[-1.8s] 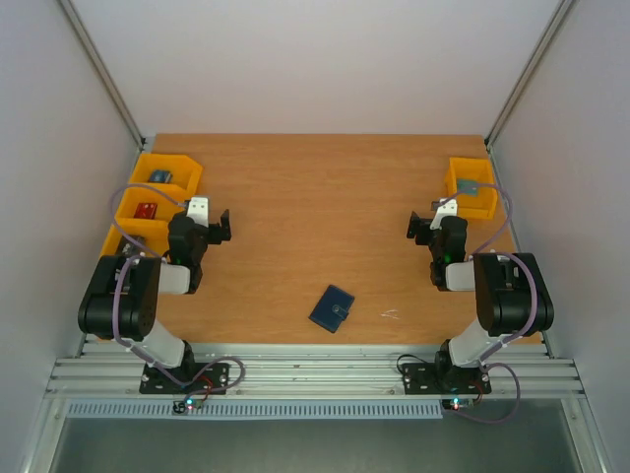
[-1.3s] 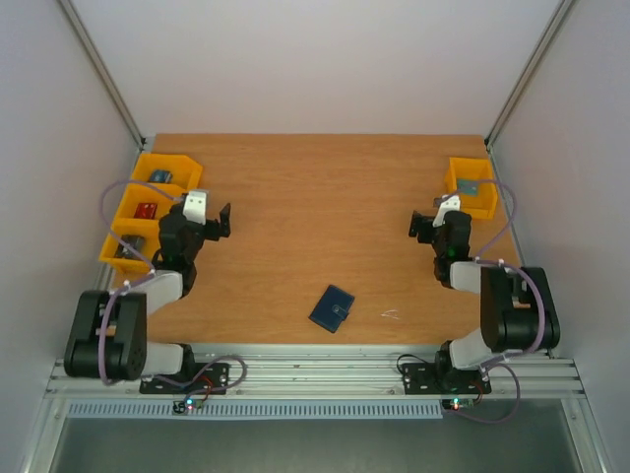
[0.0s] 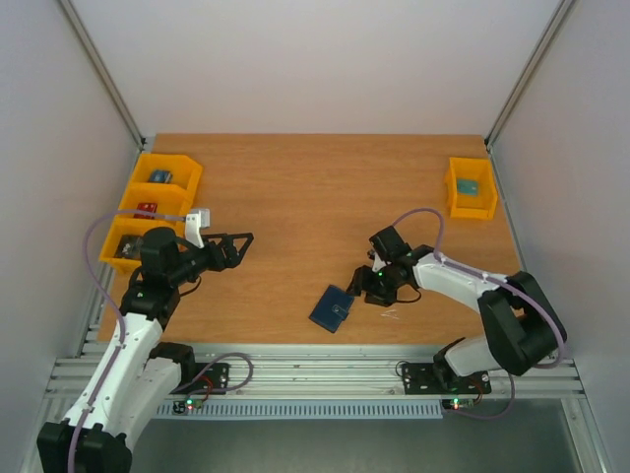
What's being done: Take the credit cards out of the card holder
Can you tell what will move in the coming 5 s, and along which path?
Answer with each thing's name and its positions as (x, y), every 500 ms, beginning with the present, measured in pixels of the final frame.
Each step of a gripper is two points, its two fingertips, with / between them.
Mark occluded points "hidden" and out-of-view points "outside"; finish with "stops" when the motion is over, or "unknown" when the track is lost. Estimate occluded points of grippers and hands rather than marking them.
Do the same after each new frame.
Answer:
dark blue card holder: (332, 308) (327, 304) (325, 282) (309, 271) (296, 273) (285, 255) (279, 243) (278, 241) (277, 239) (285, 242) (292, 245)
robot's left gripper: (227, 235)/(251, 235) (227, 236)/(251, 237) (249, 244)/(268, 257) (284, 260)/(284, 287) (290, 272)/(288, 286) (288, 264)/(289, 267) (275, 246)/(277, 248) (275, 244)/(277, 246) (277, 241)/(279, 243) (282, 245)/(284, 247) (288, 251)/(290, 254)
robot's right gripper: (347, 296)/(365, 297) (343, 299)/(345, 299) (334, 263)/(334, 263) (319, 256)/(319, 255) (307, 258)/(307, 257) (320, 241)/(328, 231) (291, 244)/(307, 232) (276, 242)/(291, 232) (287, 234)/(290, 233) (325, 227)/(325, 227) (324, 253)/(336, 238)

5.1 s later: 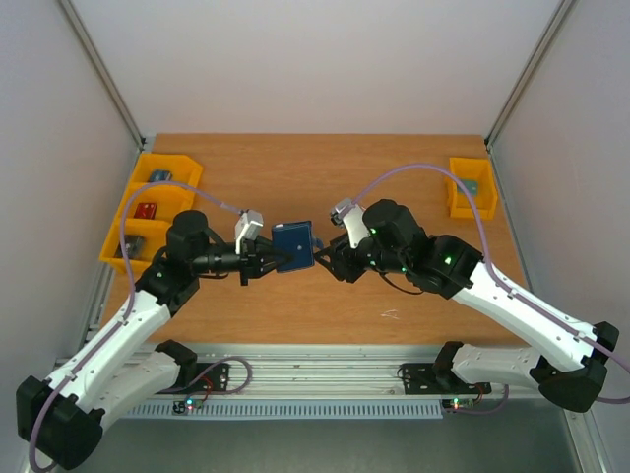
dark blue card holder: (293, 246) (294, 259) (292, 262) (289, 268) (288, 269) (291, 261) (294, 259) (295, 264) (294, 268) (297, 264) (310, 248)
robot's left gripper: (290, 252)/(291, 255) (291, 265)/(291, 268) (290, 267)/(289, 271) (288, 275)/(287, 279) (288, 273)/(287, 278) (290, 266)/(289, 271) (292, 262)/(291, 267) (292, 270)/(292, 275) (292, 272)/(291, 277) (291, 275)/(289, 280) (293, 254)/(292, 275)
robot's right gripper: (318, 259)/(330, 240) (320, 257)/(330, 242) (314, 269)/(323, 246) (305, 278)/(311, 253) (296, 269)/(296, 268) (312, 268)/(313, 261) (323, 271)/(327, 246) (318, 259)/(323, 238) (313, 262)/(319, 241) (304, 269)/(308, 246) (302, 255)/(303, 252)

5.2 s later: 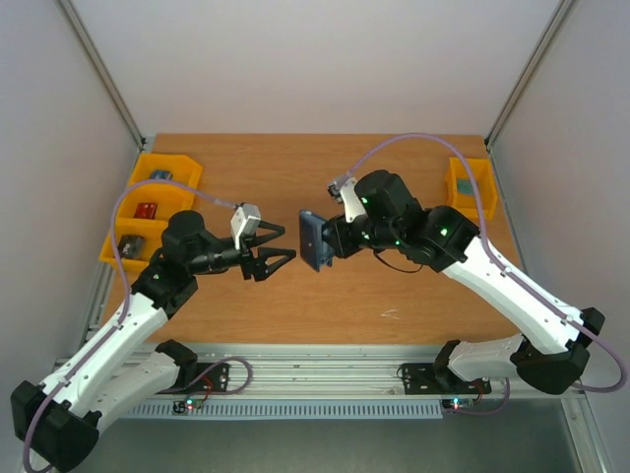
dark blue card holder: (316, 239) (304, 239) (301, 240) (300, 242) (299, 244) (296, 248) (291, 254) (289, 254) (289, 254) (295, 252) (318, 239)
red credit card: hidden hidden hidden (301, 240) (301, 244) (301, 251) (299, 259) (301, 258) (301, 258) (305, 257) hidden
robot's left gripper: (284, 229)/(294, 253) (277, 221)/(296, 246) (281, 229)/(288, 237) (282, 236)/(287, 245) (284, 239)/(288, 256) (280, 236)/(286, 259) (283, 252)/(283, 252) (281, 251)/(281, 251) (281, 256)/(281, 257) (277, 245)/(281, 254) (252, 228)/(272, 247)
robot's right gripper: (318, 234)/(321, 231) (303, 227)/(306, 225) (301, 226)/(305, 223) (317, 235)/(319, 232) (316, 240)/(318, 237) (317, 242)/(319, 239) (311, 251)/(313, 247) (322, 265)/(334, 239) (307, 265)/(323, 232) (312, 253)/(313, 249) (330, 225)/(334, 223)

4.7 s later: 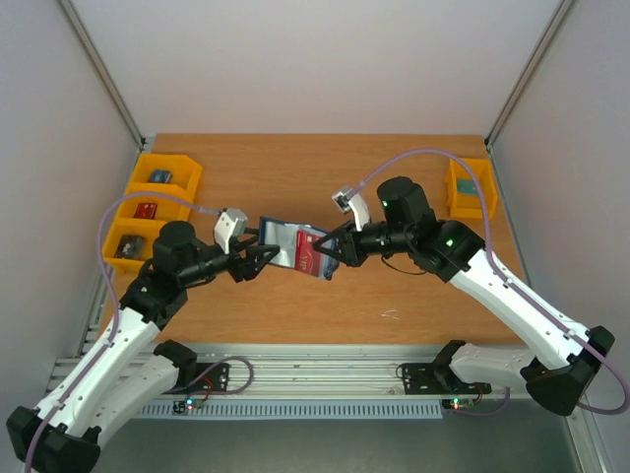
dark blue card holder: (299, 247) (334, 231) (309, 243) (299, 266) (296, 268) (296, 268) (297, 267) (311, 264) (341, 251) (342, 243) (338, 190)
red credit card: (309, 253) hidden hidden (303, 271) (300, 273) (301, 273) (301, 273) (298, 269) (288, 255) (249, 216) (195, 186)
robot's left gripper: (262, 231)/(277, 247) (258, 235)/(273, 256) (290, 258)/(294, 270) (292, 262)/(294, 272) (292, 267)/(292, 268) (292, 270)/(292, 270) (289, 268)/(289, 268) (287, 267)/(287, 267) (280, 254)/(280, 254) (241, 218)/(241, 218) (183, 186)/(183, 186)
robot's right gripper: (315, 246)/(317, 243) (342, 229)/(346, 227) (318, 241)/(322, 238) (306, 265)/(308, 260) (304, 267)/(306, 263) (305, 275)/(309, 261) (315, 273)/(317, 264) (331, 268)/(332, 264) (358, 256)/(361, 253) (358, 247)/(361, 245) (352, 187)/(355, 185)

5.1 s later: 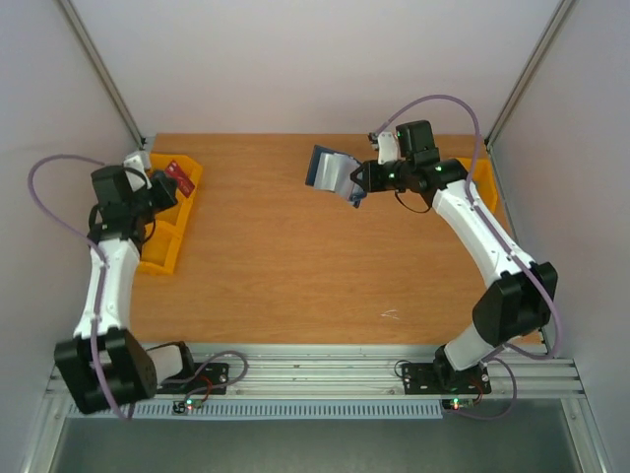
dark blue card holder: (337, 173) (329, 149) (319, 142) (317, 146) (317, 152) stops
red credit card: (179, 178) (154, 151) (153, 163) (144, 181) (144, 202) (146, 206) (145, 207) (145, 208) (149, 210) (155, 211) (155, 211)
robot's left gripper: (173, 181)/(173, 181) (150, 143)/(150, 143) (147, 164)/(147, 164) (139, 179)/(139, 179) (139, 200)/(139, 200) (140, 204)/(140, 204) (139, 206)/(139, 206) (138, 206)/(138, 206) (137, 208)/(139, 208) (135, 206)/(142, 208) (161, 199)/(166, 201)
robot's right gripper: (352, 178)/(355, 176) (344, 151)/(347, 150) (332, 143)/(335, 143) (332, 147)/(334, 146) (332, 152)/(335, 152) stops

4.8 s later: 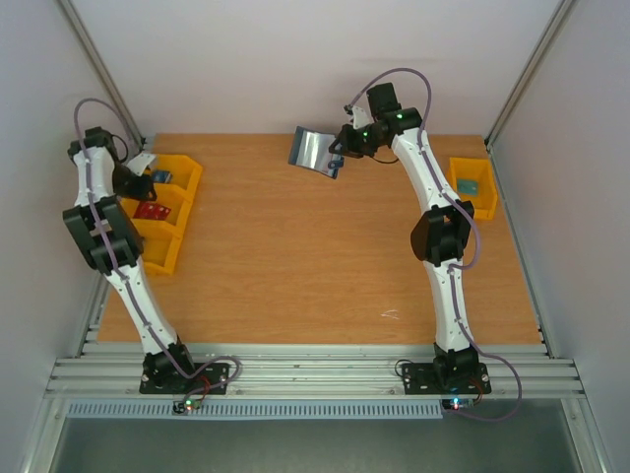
robot's left gripper: (149, 197)/(156, 199) (172, 211)/(174, 212) (168, 218)/(170, 220) (159, 213)/(161, 215) (145, 207)/(148, 210) (157, 196)/(166, 201) (164, 204)/(170, 211) (179, 212)/(184, 220) (181, 214)/(186, 222) (180, 212)/(186, 221) (196, 165)/(208, 182)

